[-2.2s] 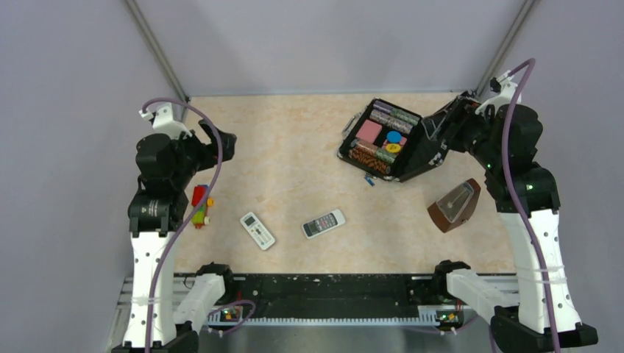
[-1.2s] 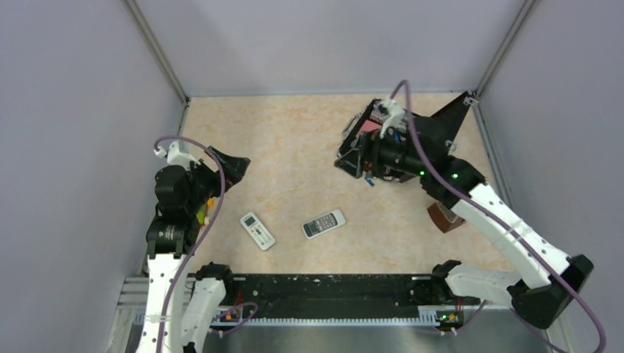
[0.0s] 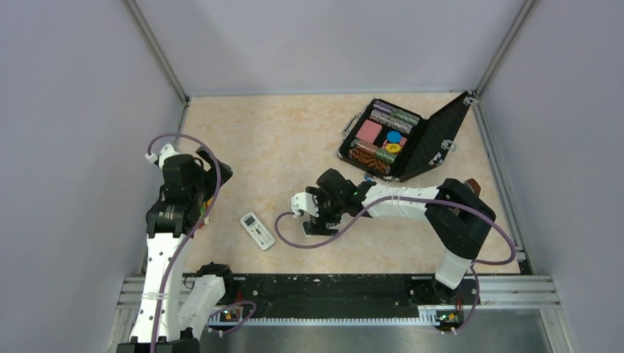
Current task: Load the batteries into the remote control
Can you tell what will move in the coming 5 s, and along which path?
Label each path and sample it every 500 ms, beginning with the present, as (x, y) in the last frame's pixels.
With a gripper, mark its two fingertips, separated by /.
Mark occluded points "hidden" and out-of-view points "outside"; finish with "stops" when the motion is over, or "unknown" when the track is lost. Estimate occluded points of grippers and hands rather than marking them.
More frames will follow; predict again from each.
white remote control with dark keypad: (324, 223) (324, 222) (320, 218) (304, 201) (294, 193) (292, 192) (290, 192) (286, 189) (286, 190) (286, 187) (285, 176)
robot's left gripper: (206, 188)/(227, 167) (202, 188)/(225, 167) (209, 183)/(234, 167) (236, 177)/(257, 166) (269, 180)/(280, 169) (279, 185)/(285, 178) (280, 186)/(283, 183) (276, 186)/(279, 181) (277, 188)/(279, 183) (277, 185)/(278, 180) (271, 172)/(280, 155)
robot's right gripper: (320, 233)/(317, 205) (320, 234)/(316, 211) (320, 229)/(318, 215) (298, 205)/(303, 191) (285, 193)/(292, 181) (281, 192)/(289, 181) (279, 198)/(292, 181) (295, 211)/(306, 182) (294, 201)/(306, 177) (295, 192)/(297, 187) (292, 185)/(295, 180)

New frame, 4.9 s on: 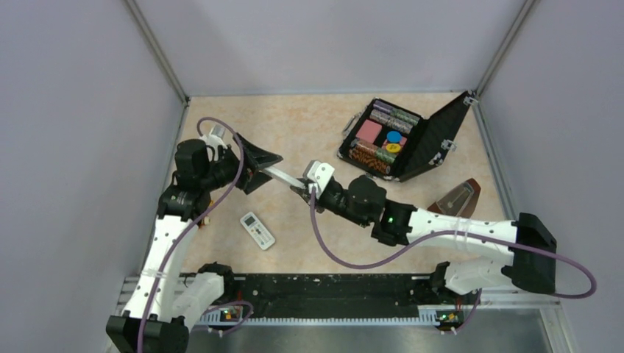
white remote control with dark keypad: (285, 177) (286, 168) (280, 167) (279, 169) (278, 163) (278, 158) stops
small white battery cover: hidden (297, 184) (292, 186) (292, 186) (292, 178) (293, 169) stops
robot's left gripper: (272, 176)/(281, 157) (267, 155)/(276, 150) (274, 153)/(278, 150) (277, 154)/(277, 152) (272, 152)/(273, 149) (269, 147)/(270, 143) (270, 147)/(269, 143) (271, 148)/(270, 144) (273, 149)/(272, 145) (275, 146)/(274, 142) (277, 149)/(277, 145)
robot's right gripper: (292, 184)/(295, 180) (295, 180)/(297, 178) (287, 182)/(287, 182) (288, 182)/(288, 182) (304, 160)/(319, 163) (307, 162)/(323, 168) (288, 160)/(297, 170) (288, 163)/(292, 170) (292, 166)/(294, 168) (294, 168)/(296, 170) (297, 171)/(298, 173)

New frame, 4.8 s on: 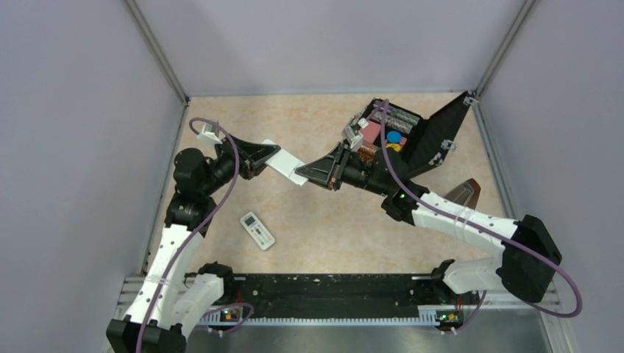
white remote control with dark keypad: (285, 162) (276, 153) (276, 153) (276, 156) (277, 159) (275, 165) (272, 169) (264, 178) stops
small white battery cover: (299, 175) (294, 163) (292, 164) (292, 168) (292, 171) (292, 178) (292, 179) (309, 187) (339, 207) (347, 212) (347, 216)
robot's left gripper: (277, 149)/(277, 145) (267, 142)/(268, 138) (267, 142)/(268, 139) (268, 145)/(269, 141) (268, 148)/(270, 144) (270, 151)/(272, 148) (268, 157)/(271, 155) (258, 168)/(262, 166) stops
robot's right gripper: (297, 172)/(298, 174) (293, 176)/(297, 182) (290, 174)/(298, 185) (285, 169)/(292, 180) (289, 171)/(292, 177) (291, 177)/(294, 180) (291, 179)/(291, 179) (311, 184)/(311, 184) (348, 210)/(349, 210) (343, 208)/(347, 208) (341, 213)/(343, 213)

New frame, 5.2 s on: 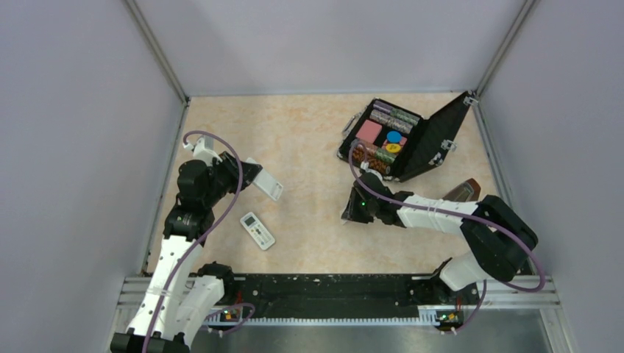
white remote control with dark keypad: (264, 179) (267, 179) (277, 171) (279, 167) (283, 167) (286, 170) (276, 174) (265, 176) stops
robot's left gripper: (256, 168)/(260, 166) (261, 168)/(264, 166) (271, 157)/(273, 155) (276, 151)/(276, 149) (277, 155)/(278, 150) (282, 156)/(283, 154) (267, 161)/(270, 159) (256, 169)/(260, 166) stops
robot's right gripper: (343, 216)/(347, 216) (342, 209)/(357, 211) (299, 178)/(310, 177) (288, 170)/(291, 172) (289, 170)/(290, 171) (293, 171)/(294, 172) (325, 167)/(338, 175) (352, 177)/(374, 175) (359, 191)/(375, 186) (363, 183)/(378, 179) (365, 184)/(371, 182)

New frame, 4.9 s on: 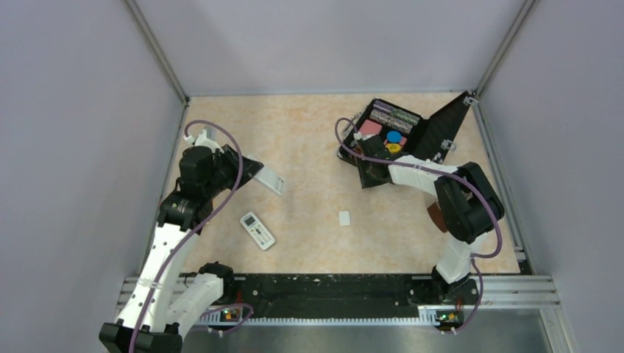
white remote control with dark keypad: (265, 175) (261, 175) (243, 180) (222, 183) (228, 184) (232, 186) (230, 188) (225, 188) (221, 188) (216, 190) (213, 190)
robot's left gripper: (258, 167)/(261, 164) (256, 167)/(260, 165) (224, 173)/(228, 169) (209, 178)/(213, 173) (217, 175)/(221, 171) (223, 180)/(227, 177) (222, 181)/(226, 178) (217, 181)/(221, 178) (212, 181)/(216, 178) (206, 184)/(210, 181) (203, 184)/(208, 181)
robot's right gripper: (364, 184)/(372, 182) (358, 185)/(359, 185) (326, 209)/(327, 208) (329, 210)/(332, 205) (323, 204)/(333, 197) (315, 209)/(324, 215) (316, 202)/(321, 211) (327, 203)/(329, 209) (330, 199)/(331, 205) stops

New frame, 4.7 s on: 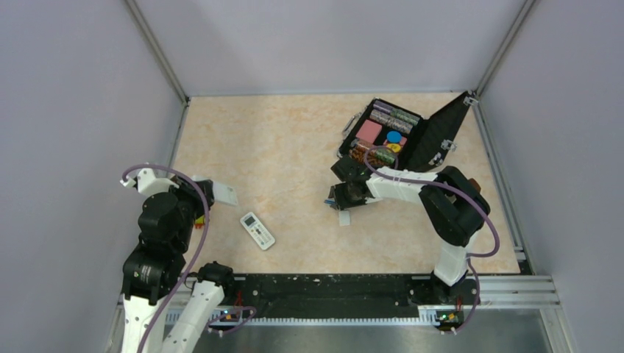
white remote control with dark keypad: (215, 190) (213, 190) (231, 193) (250, 193) (266, 186) (275, 176) (271, 167) (270, 162) (272, 165) stops
small blue battery: (331, 203) (331, 205) (329, 207) (336, 196) (341, 174) (324, 163) (307, 157) (294, 158) (295, 164) (294, 167) (292, 168)
robot's left gripper: (205, 184)/(209, 181) (202, 184)/(207, 181) (214, 186)/(218, 183) (246, 184)/(250, 184) (260, 174)/(262, 175) (268, 167)/(269, 167) (261, 154)/(260, 153) (262, 154)/(260, 152) (264, 158)/(262, 155) stops
robot's right gripper: (332, 199)/(333, 206) (332, 204)/(333, 205) (327, 205)/(327, 207) (339, 197)/(340, 198) (343, 168)/(344, 168) (325, 162)/(327, 162) (305, 154)/(307, 154) (294, 154)/(296, 154) (295, 162)/(297, 162) (293, 164)/(294, 164) (290, 167)/(292, 167)

